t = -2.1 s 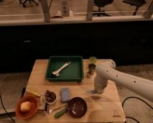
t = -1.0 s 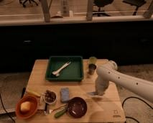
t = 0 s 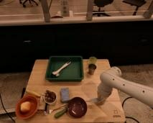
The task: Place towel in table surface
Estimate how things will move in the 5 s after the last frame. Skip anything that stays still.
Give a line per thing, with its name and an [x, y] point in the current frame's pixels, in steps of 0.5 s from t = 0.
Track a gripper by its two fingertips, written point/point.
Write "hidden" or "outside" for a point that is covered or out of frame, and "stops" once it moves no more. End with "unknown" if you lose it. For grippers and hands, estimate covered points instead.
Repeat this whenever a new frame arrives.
blue-grey folded towel: [100, 100] [102, 102] stops
robot's right gripper: [101, 101]/[100, 100] [103, 104]/[100, 101] [108, 107]/[98, 96] [110, 108]/[97, 94] [110, 107]/[97, 94] [111, 106]/[97, 93] stops

